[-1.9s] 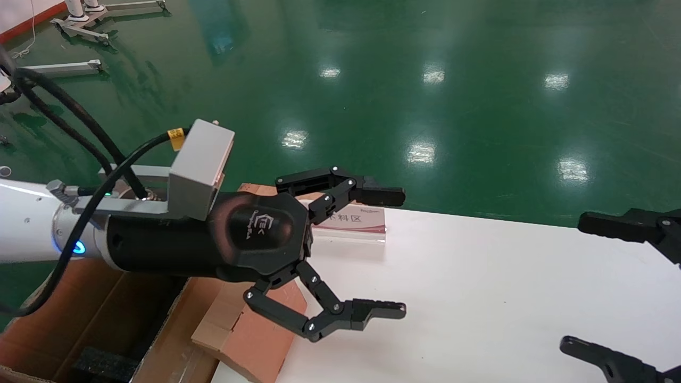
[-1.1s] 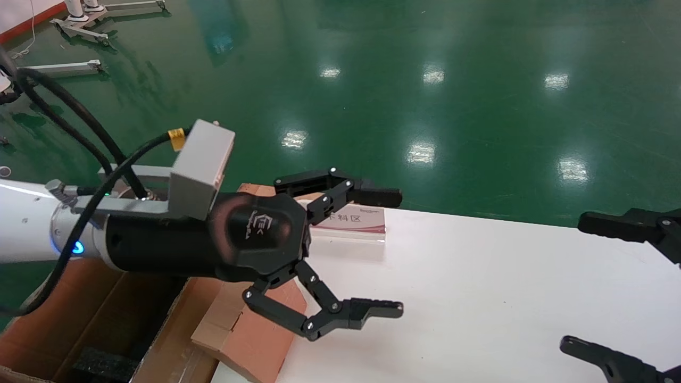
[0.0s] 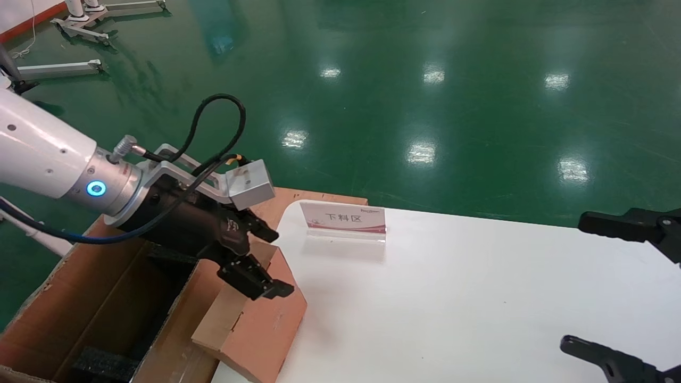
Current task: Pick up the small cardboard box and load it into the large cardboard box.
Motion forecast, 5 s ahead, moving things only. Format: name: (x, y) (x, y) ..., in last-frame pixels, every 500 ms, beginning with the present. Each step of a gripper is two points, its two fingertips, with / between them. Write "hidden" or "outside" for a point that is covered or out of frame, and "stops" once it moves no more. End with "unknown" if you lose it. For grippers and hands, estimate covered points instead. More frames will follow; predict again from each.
small cardboard box: (251, 313) (251, 313) (251, 313) (251, 313) (251, 313) (250, 312) (250, 311) (251, 310) (242, 276) (215, 192) (185, 136)
robot's left gripper: (301, 294)/(296, 244) (275, 297)/(266, 252) (257, 302)/(247, 257) (261, 308)/(250, 263) (256, 323)/(245, 279) (252, 330)/(243, 285) (255, 326)/(246, 286) (256, 320)/(250, 294) (259, 296)/(256, 287) (245, 207)/(243, 203) (190, 143)/(188, 140)

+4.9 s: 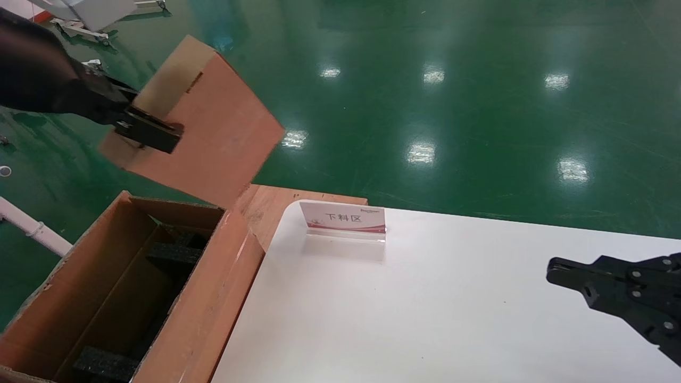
small cardboard box: (194, 124) (149, 182) (105, 239) (86, 275) (89, 275) (91, 275) (91, 282) (90, 289) (95, 292) (92, 290) (86, 286)
robot's left gripper: (202, 147)/(200, 143) (138, 181)/(136, 178) (101, 236)/(99, 233) (93, 266)/(91, 264) (99, 270)/(97, 269) (99, 267)/(96, 265) (90, 275)/(87, 273) (88, 283)/(85, 282) (89, 284)/(84, 281) (93, 287)/(76, 277) (98, 286)/(72, 270)

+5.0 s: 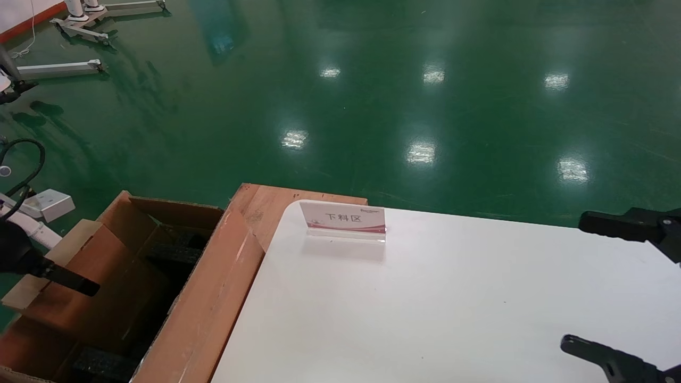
small cardboard box: (86, 286) (86, 278) (108, 294) (145, 322) (153, 328) stops
robot's left gripper: (98, 286)/(72, 270) (98, 276)/(69, 256) (105, 283)/(78, 262) (117, 261)/(92, 239) (177, 215)/(161, 184) (241, 211)/(232, 172) (312, 234)/(308, 185) (371, 266)/(372, 201) (407, 301)/(410, 212) (405, 321)/(408, 213) (405, 322)/(409, 213)

